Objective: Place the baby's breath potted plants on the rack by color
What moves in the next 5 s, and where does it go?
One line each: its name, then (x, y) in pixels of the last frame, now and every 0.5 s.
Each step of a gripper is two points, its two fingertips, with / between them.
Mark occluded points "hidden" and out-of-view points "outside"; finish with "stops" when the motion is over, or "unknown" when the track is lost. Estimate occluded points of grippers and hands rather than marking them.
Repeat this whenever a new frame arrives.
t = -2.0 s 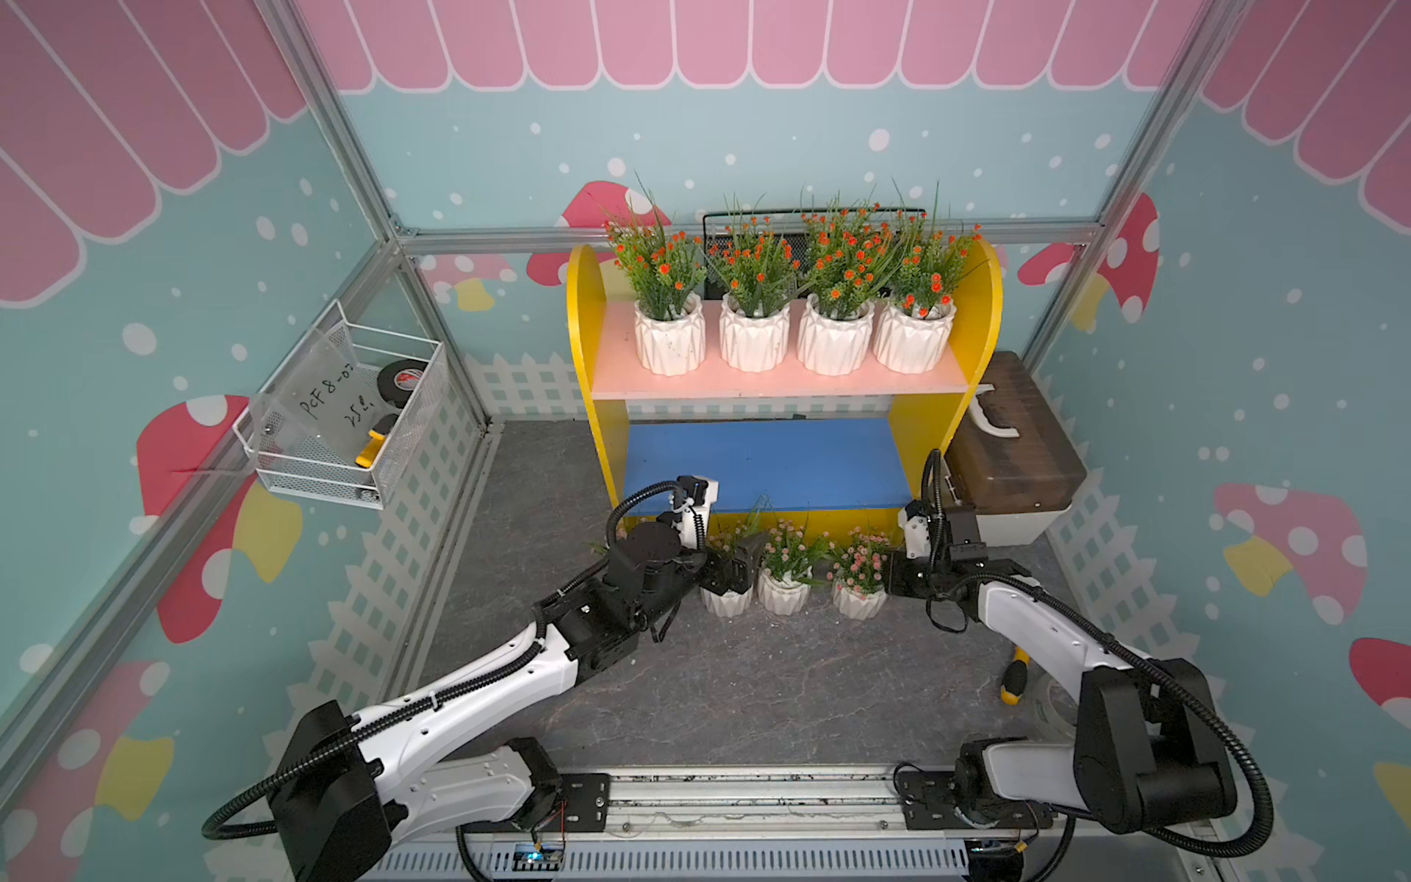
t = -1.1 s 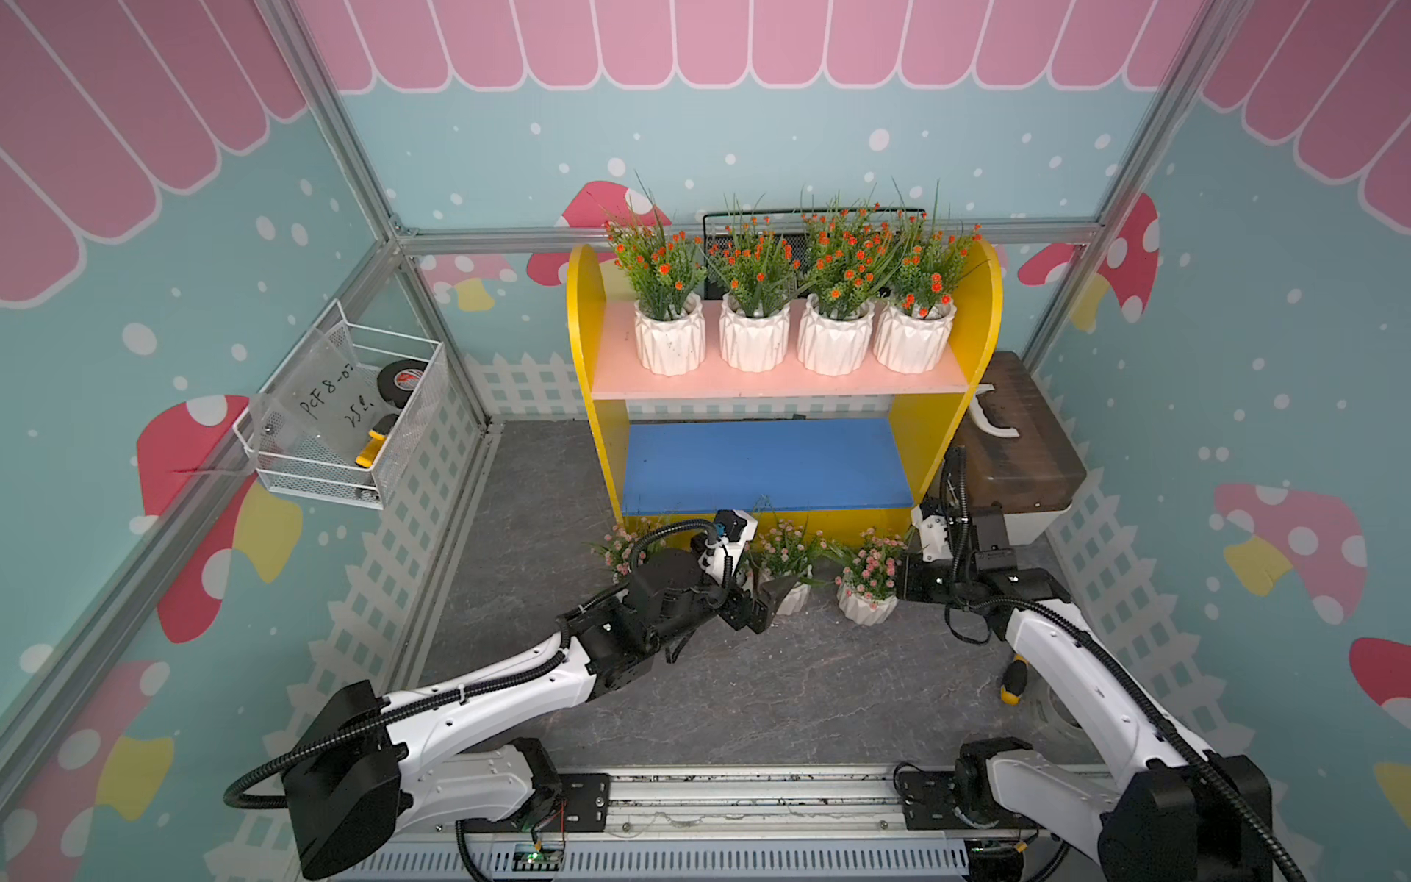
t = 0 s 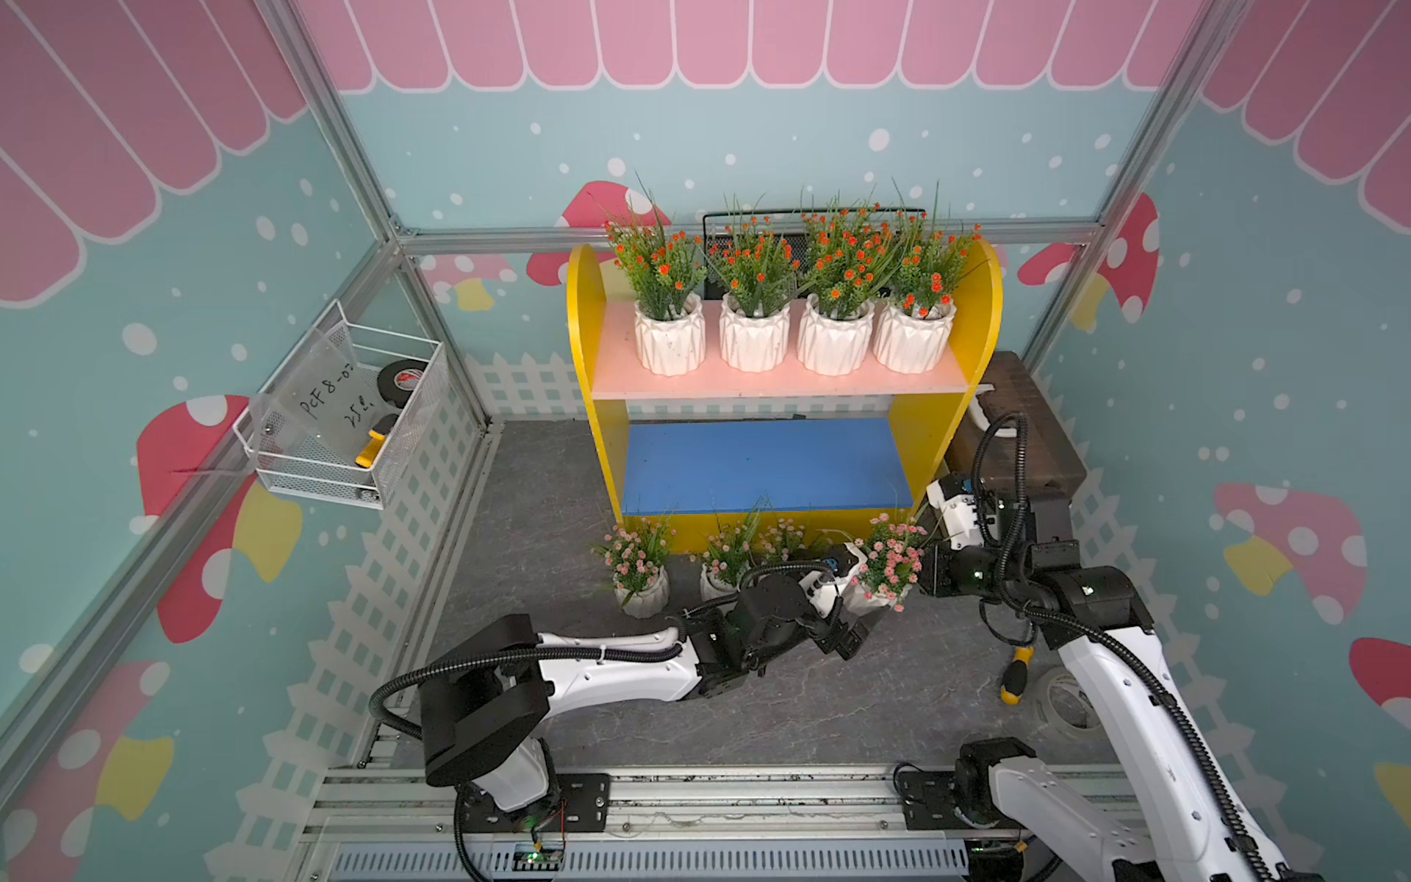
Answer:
pink baby's breath in white pot: (880, 571) (880, 570) (878, 569) (876, 570) (874, 574) (874, 576) (874, 563) (880, 522) (889, 477) (885, 457) (882, 439)
robot's left gripper: (839, 558)/(885, 608) (845, 555)/(893, 604) (845, 558)/(888, 603) (844, 559)/(887, 605) (847, 558)/(891, 608) (850, 560)/(890, 606) (853, 557)/(892, 603) (849, 517)/(891, 557) (860, 465)/(904, 495) (854, 438)/(898, 463) (858, 428)/(900, 451)
robot's right gripper: (898, 557)/(902, 557) (894, 555)/(898, 554) (889, 556)/(893, 556) (887, 556)/(891, 556) (884, 560)/(888, 560) (883, 565)/(887, 565) (883, 556)/(897, 556) (920, 560)/(939, 563) (917, 578)/(935, 582) (913, 587)/(931, 590) (912, 592)/(930, 595)

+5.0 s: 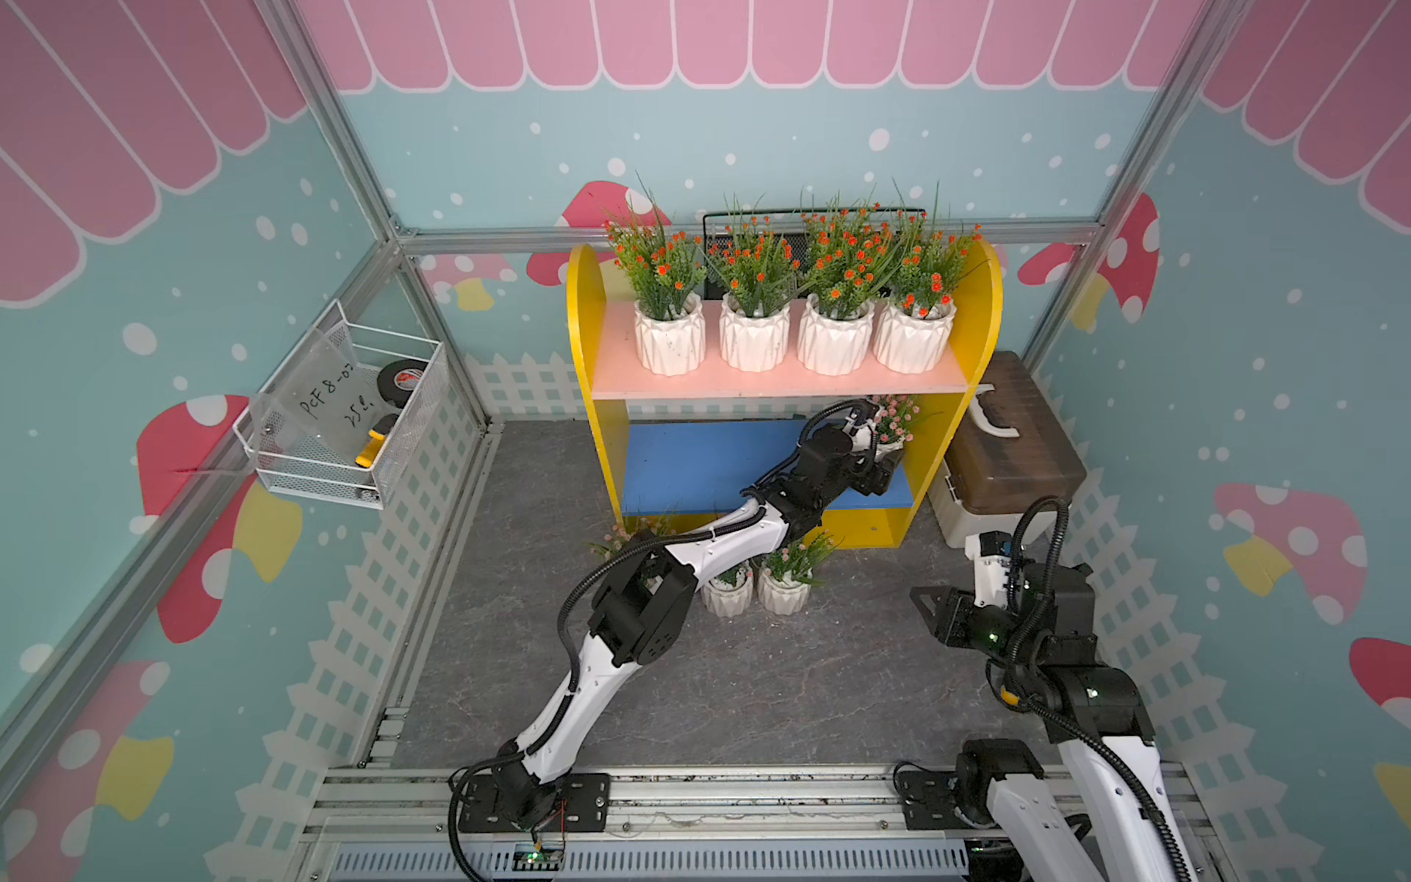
robot's left gripper: (858, 427)/(900, 450) (857, 423)/(899, 445) (854, 420)/(898, 443) (845, 431)/(891, 456) (825, 429)/(873, 457) (799, 470)/(849, 502) (754, 519)/(805, 552) (701, 560)/(752, 590) (695, 565)/(746, 595) stops
robot's right gripper: (912, 591)/(930, 594) (912, 592)/(929, 595) (911, 592)/(930, 595) (910, 593)/(930, 597) (904, 584)/(925, 589) (877, 578)/(895, 581) (844, 581)/(859, 582) (820, 566)/(834, 566) (807, 565)/(819, 564) stops

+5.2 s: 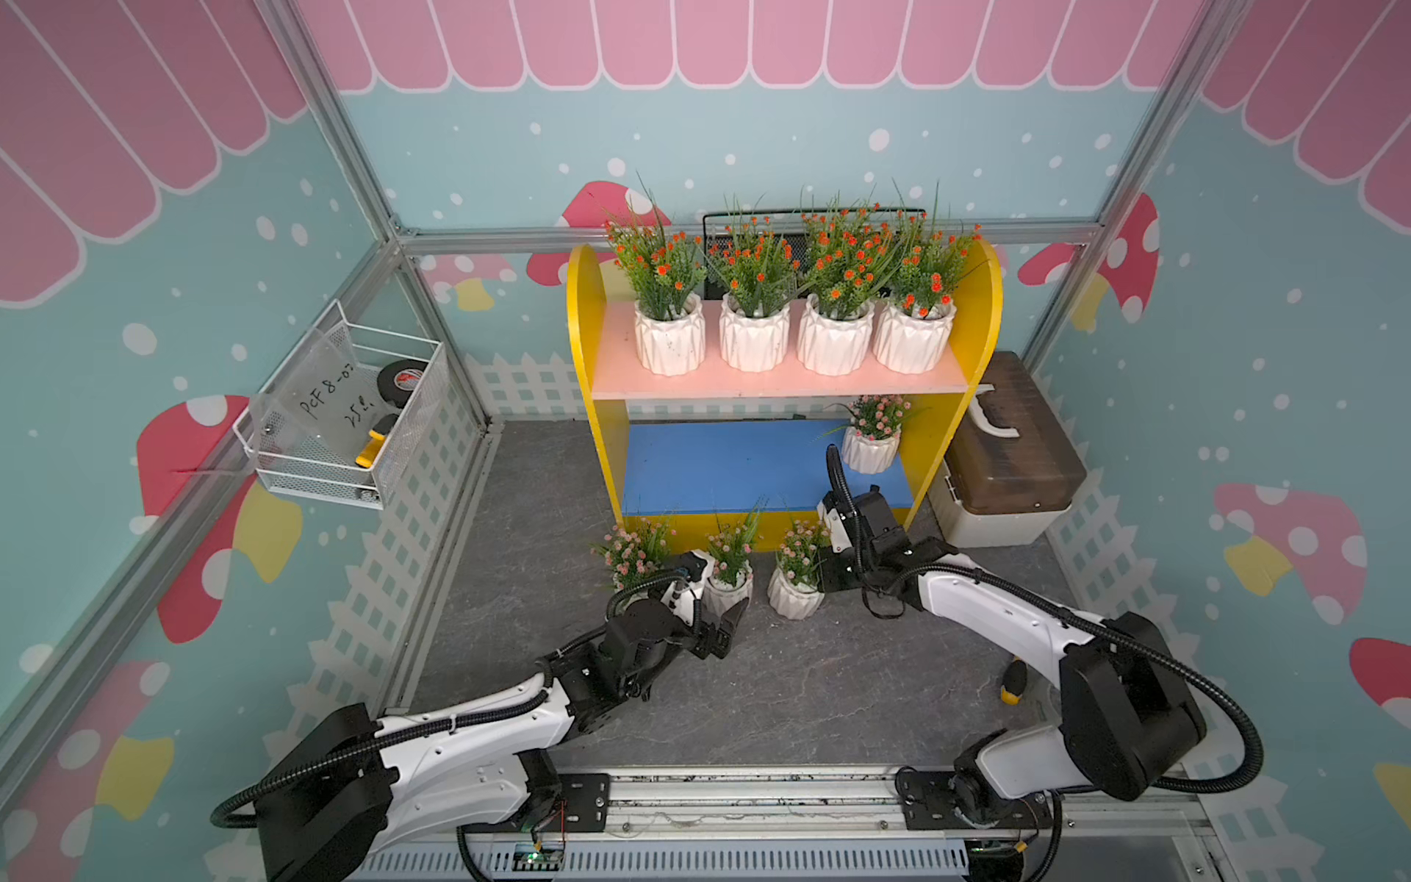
pink baby's breath in white pot: (798, 578) (807, 580) (816, 582) (822, 582) (822, 581) (819, 577) (821, 570) (825, 523) (825, 469) (822, 444) (824, 438)
robot's left gripper: (695, 570)/(746, 601) (728, 578)/(773, 616) (782, 581)/(823, 627) (795, 575)/(839, 619) (794, 571)/(839, 612) (793, 571)/(836, 610) (788, 568)/(831, 605) (795, 527)/(843, 560) (794, 473)/(845, 497) (789, 443)/(837, 461) (801, 436)/(847, 455)
robot's right gripper: (814, 567)/(819, 567) (827, 564)/(831, 563) (826, 572)/(830, 571) (830, 574)/(834, 573) (826, 574)/(830, 573) (824, 574)/(831, 572) (853, 555)/(871, 553) (891, 579)/(912, 580) (890, 589)/(910, 591) stops

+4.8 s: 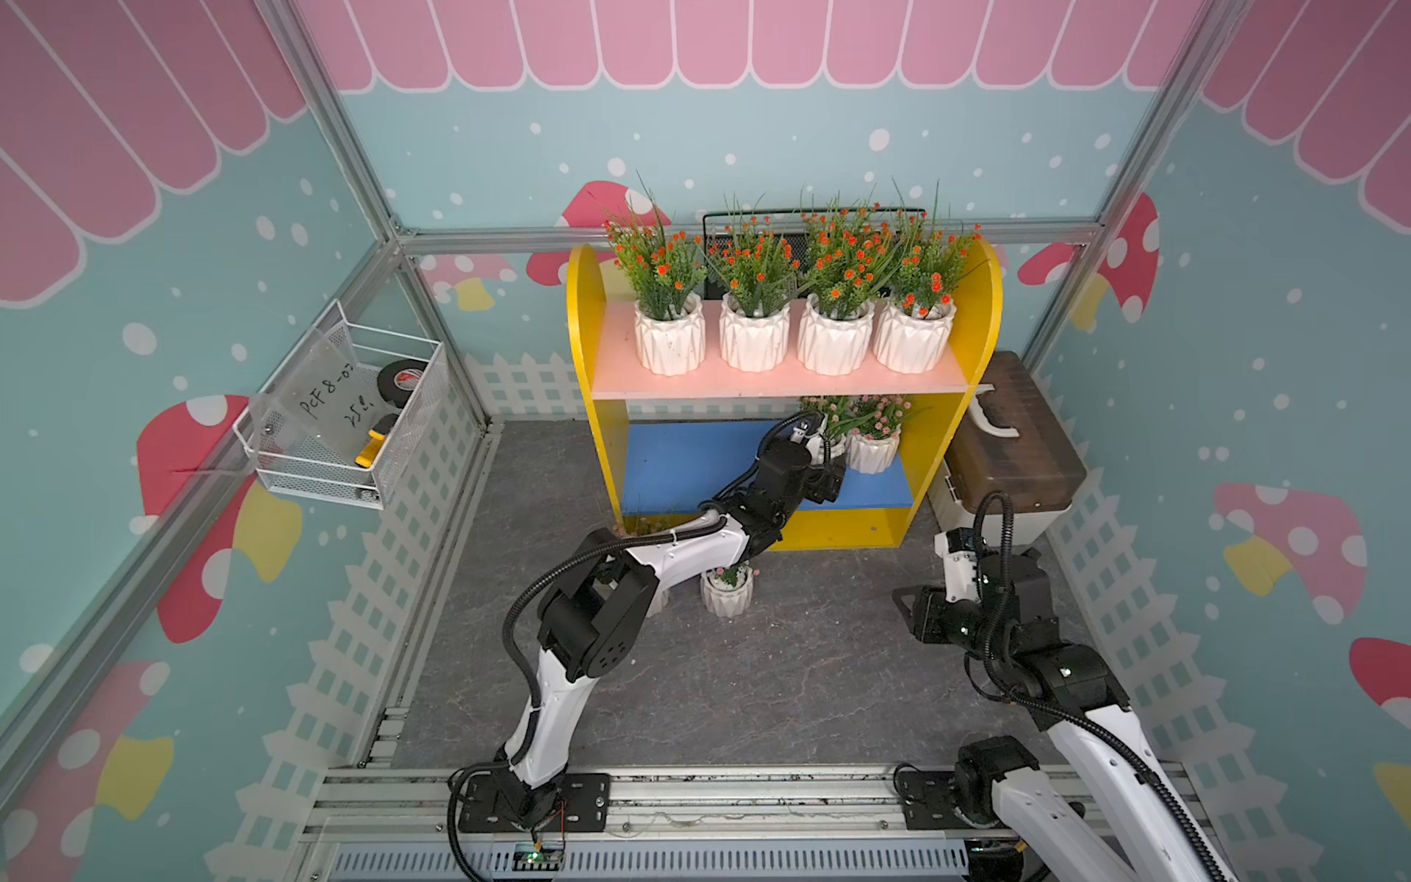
robot's left gripper: (796, 437)/(843, 455) (802, 432)/(847, 450) (792, 430)/(838, 446) (792, 427)/(841, 445) (776, 437)/(827, 457) (776, 463)/(828, 488) (743, 505)/(796, 533) (700, 540)/(754, 565) (670, 555)/(726, 574) (661, 561)/(717, 579) (659, 564)/(715, 582)
robot's right gripper: (894, 594)/(914, 595) (894, 594)/(915, 595) (894, 594)/(915, 595) (894, 594)/(915, 595) (893, 594)/(913, 595) (875, 588)/(896, 590) (840, 590)/(859, 590) (805, 577)/(824, 575) (772, 569)/(788, 565) (747, 567)/(762, 563) (741, 567)/(751, 564)

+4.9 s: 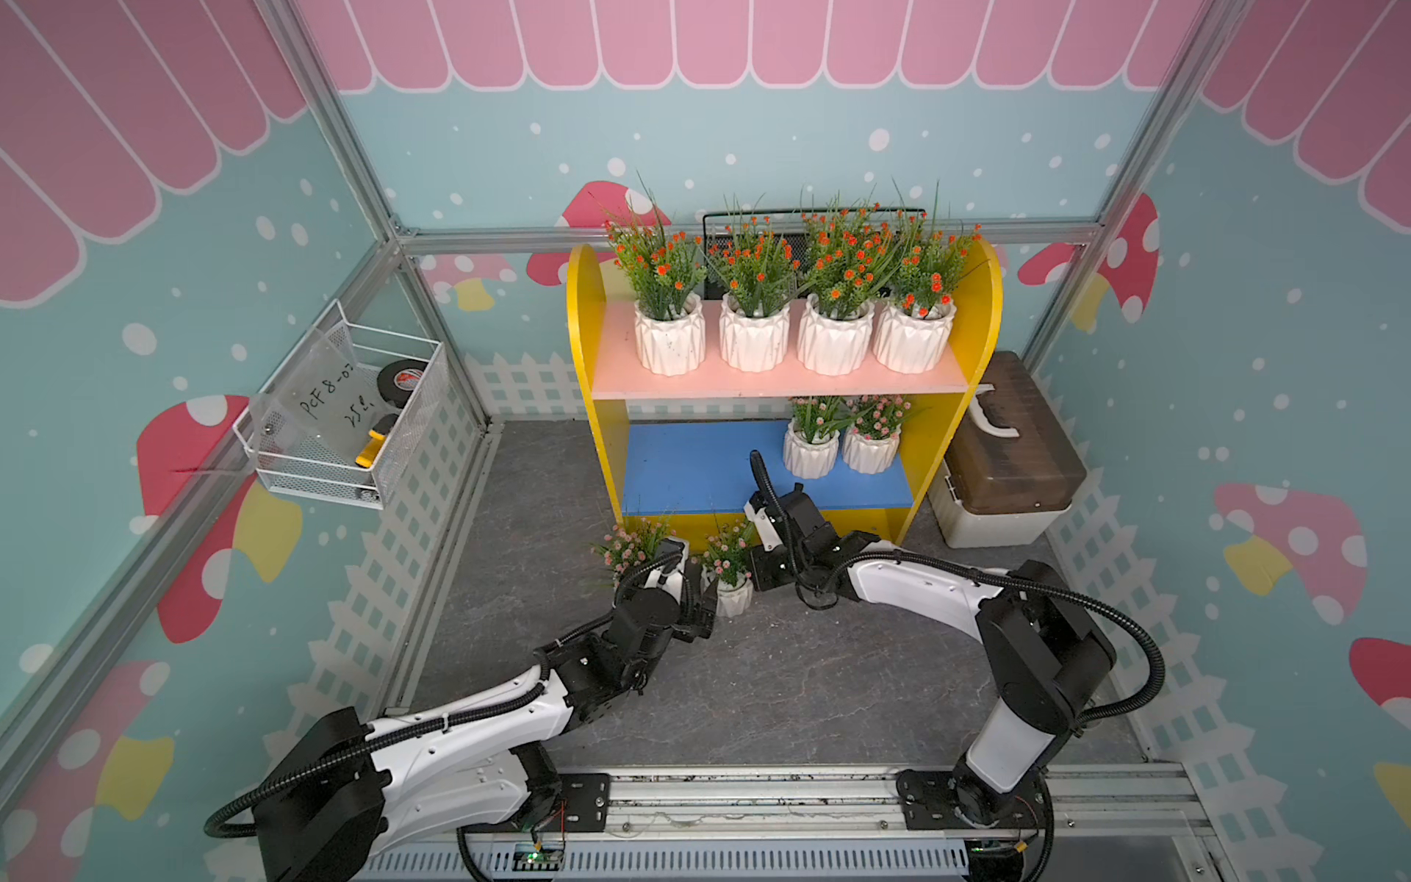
pink baby's breath in white pot: (728, 576) (730, 578) (747, 582) (774, 576) (769, 576) (769, 580) (769, 578) (768, 578) (765, 572) (771, 539) (754, 480)
robot's left gripper: (659, 564)/(715, 581) (658, 565)/(714, 583) (664, 564)/(720, 583) (691, 577)/(741, 603) (718, 589)/(763, 622) (742, 582)/(787, 615) (741, 571)/(789, 600) (740, 572)/(785, 599) (736, 572)/(780, 598) (741, 541)/(789, 567) (721, 490)/(772, 509)
robot's right gripper: (741, 567)/(752, 564) (741, 565)/(745, 564) (762, 570)/(765, 569) (789, 564)/(791, 563) (784, 563)/(786, 562) (778, 572)/(781, 571) (778, 568)/(781, 567) (776, 569)/(783, 568) (811, 555)/(825, 554) (843, 575)/(859, 575) (847, 583)/(863, 584)

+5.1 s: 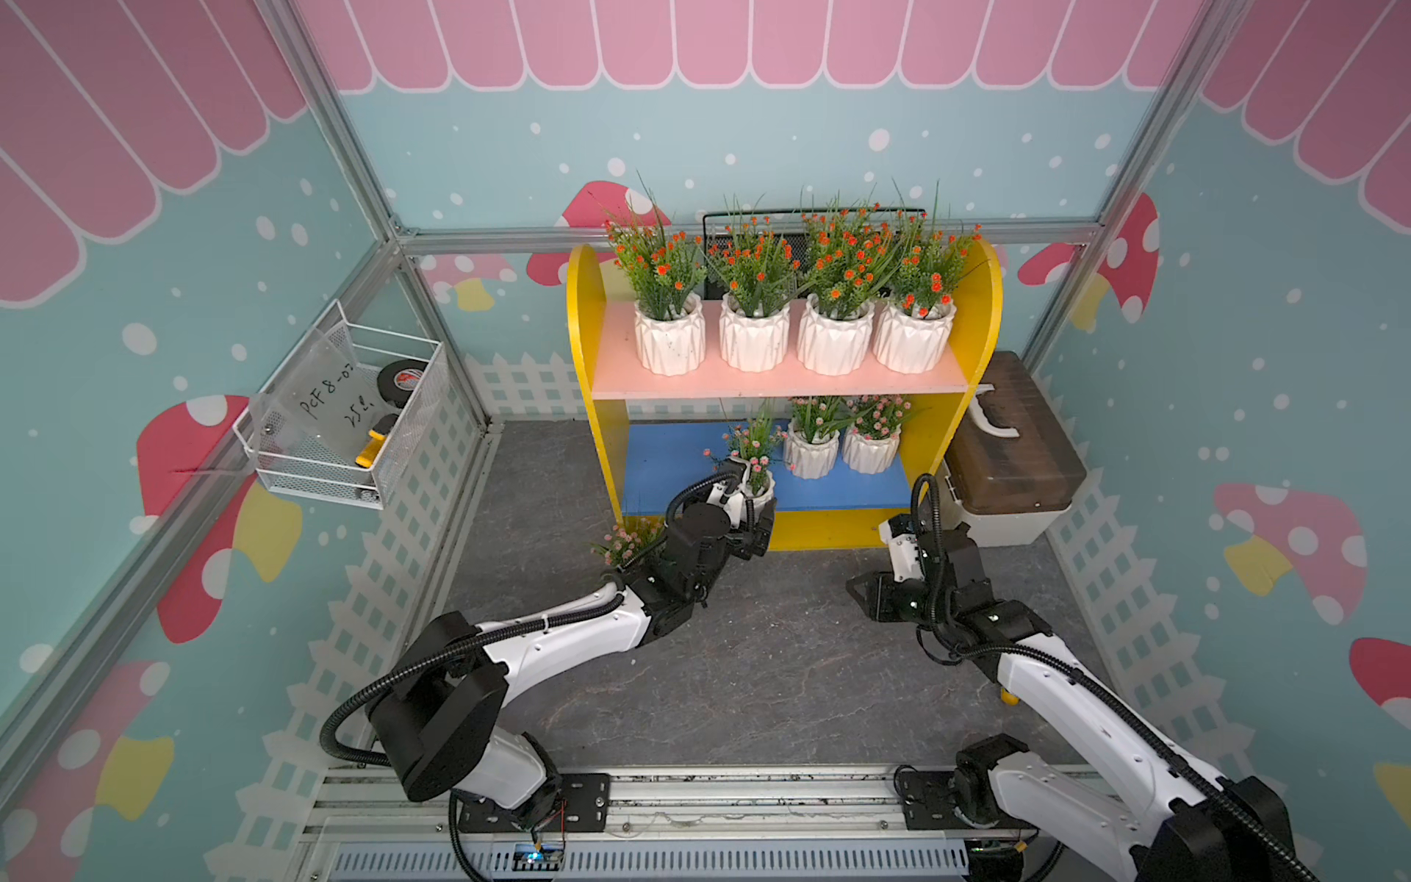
pink baby's breath in white pot: (752, 472) (758, 445) stops
robot's left gripper: (720, 483)/(771, 501) (730, 453)/(778, 469) (726, 444)/(772, 459) (733, 438)/(779, 452) (735, 434)/(783, 448) (730, 429)/(781, 444) (719, 443)/(771, 460) (708, 486)/(762, 509) (649, 525)/(708, 543) (589, 549)/(653, 557) (580, 556)/(644, 560)
robot's right gripper: (847, 585)/(864, 585) (855, 589)/(873, 589) (859, 593)/(878, 593) (860, 594)/(879, 594) (860, 595)/(880, 595) (858, 595)/(879, 595) (855, 594)/(876, 594) (829, 593)/(848, 592) (774, 581)/(792, 578) (709, 563)/(725, 561) (668, 562)/(681, 559)

